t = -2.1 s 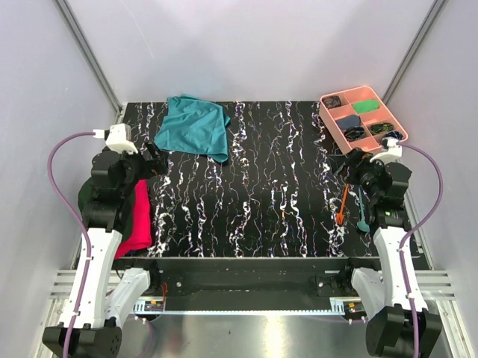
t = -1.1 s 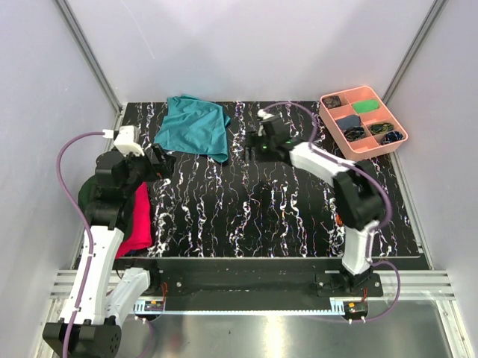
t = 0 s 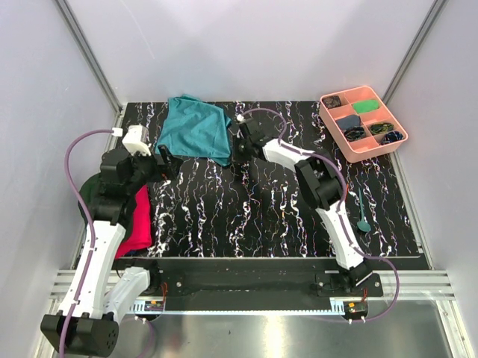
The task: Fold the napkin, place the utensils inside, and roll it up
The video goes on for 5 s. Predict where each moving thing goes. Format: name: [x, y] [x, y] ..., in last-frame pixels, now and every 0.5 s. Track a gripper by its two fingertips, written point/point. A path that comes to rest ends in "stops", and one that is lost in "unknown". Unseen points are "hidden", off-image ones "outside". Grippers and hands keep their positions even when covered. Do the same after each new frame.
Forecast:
teal napkin: [195, 131] [224, 162] [236, 171] [237, 172] [238, 172] [231, 173] [216, 177] [213, 179] [213, 178] [216, 170] [223, 161]
robot's left gripper: [158, 160]/[181, 160] [178, 172]/[195, 172] [183, 203]/[196, 200] [195, 200]/[205, 199] [205, 197]/[205, 197] [182, 167]/[182, 167] [159, 179]/[159, 179] [159, 186]/[159, 186] [159, 186]/[159, 186] [138, 140]/[138, 140] [129, 119]/[129, 119]
robot's right gripper: [229, 162]/[229, 162] [268, 193]/[268, 193] [280, 200]/[280, 200] [280, 202]/[280, 202] [278, 202]/[278, 202] [268, 194]/[283, 194] [261, 191]/[274, 191] [247, 191]/[259, 191] [255, 195]/[255, 195] [285, 143]/[285, 143] [327, 110]/[327, 110]

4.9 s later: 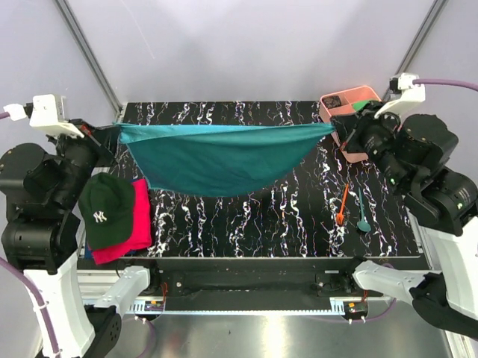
teal napkin: [221, 157] [230, 163] [239, 113] [243, 125] [243, 166] [219, 175] [206, 170] [205, 168] [205, 168] [207, 168] [226, 169]
robot's left gripper: [119, 124]/[119, 124] [161, 107]/[161, 107] [156, 78]/[156, 78] [134, 105]/[134, 105] [155, 99]/[155, 99] [169, 141]/[184, 128] [168, 136]/[187, 129] [168, 154]/[189, 151] [167, 151]/[189, 148] stops
robot's right gripper: [332, 117]/[332, 117] [310, 96]/[310, 96] [313, 57]/[313, 57] [346, 82]/[346, 82] [329, 64]/[329, 64] [269, 116]/[287, 113] [283, 154]/[299, 155] [282, 184]/[295, 185] [280, 180]/[290, 181] [282, 180]/[289, 181] [285, 181]/[285, 181]

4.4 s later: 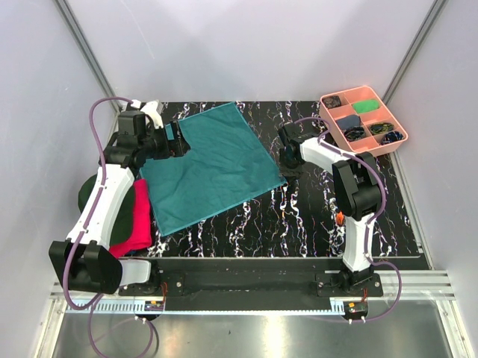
teal napkin: [205, 168] [224, 169] [243, 171] [250, 171] [238, 168] [227, 166] [223, 164] stops
robot's left gripper: [166, 149]/[188, 147] [166, 149]/[188, 146] [166, 148]/[188, 146] [167, 149]/[189, 147] [156, 147]/[178, 143] [153, 147]/[175, 141] [154, 145]/[175, 139] [155, 146]/[176, 139] stops
robot's right gripper: [282, 180]/[289, 180] [285, 181]/[285, 181] [319, 171]/[319, 171] [318, 156]/[318, 156] [216, 156]/[216, 156] [190, 141]/[190, 141] [184, 135]/[184, 135] [186, 138]/[186, 138] [180, 137]/[189, 142] [249, 134]/[261, 141] [333, 187]/[347, 194]

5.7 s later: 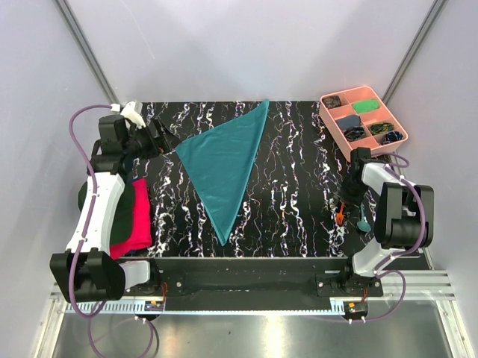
orange fork: [343, 206] [317, 200] [252, 172] [237, 167] [240, 166] stops
teal spoon: [362, 212] [362, 212] hidden [362, 212] [362, 212] [362, 212] [362, 212] [359, 211] [351, 209] [314, 202] [270, 176]
robot's right gripper: [337, 206]/[346, 210] [321, 203]/[321, 203] [244, 173]/[244, 173] [236, 170]/[236, 170] [240, 170]/[240, 170] [250, 167]/[265, 167] [355, 194]/[371, 203] [355, 205]/[367, 210] [352, 205]/[356, 207] [315, 200]/[315, 200] [269, 178]/[269, 178]

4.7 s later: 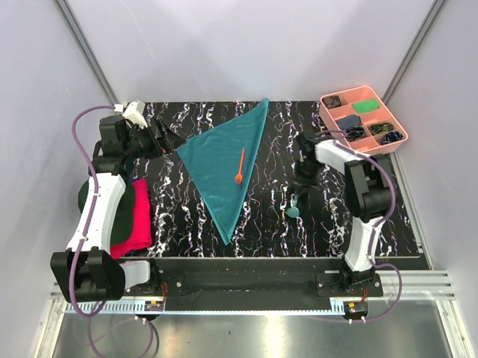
teal spoon: [297, 198] [259, 166] [245, 163] stops
robot's right gripper: [297, 195]/[297, 195] [259, 161]/[259, 161] [245, 159]/[245, 159] [247, 161]/[247, 161] [247, 163]/[247, 163] [245, 162]/[245, 162] [244, 163]/[244, 163] [236, 156]/[244, 157] [264, 134]/[269, 136] [258, 140]/[264, 143] [257, 139]/[260, 140]

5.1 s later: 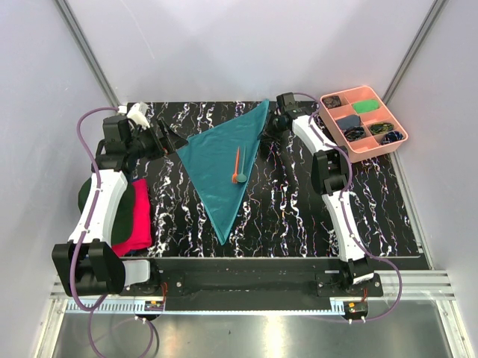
teal napkin: [223, 163] [223, 163] [223, 173] [229, 180] stops
orange fork: [236, 166] [236, 166] [237, 179] [239, 191] stops
teal spoon: [243, 165] [243, 165] [243, 181] [243, 195] stops
robot's right gripper: [257, 139]/[260, 141] [258, 141]/[258, 141] [271, 161]/[271, 161] [280, 183]/[291, 189] [314, 167]/[324, 176] [316, 156]/[322, 163] [314, 151]/[320, 158] [316, 152]/[320, 156] [318, 153]/[319, 155] [319, 155]/[319, 155] [315, 148]/[315, 148]

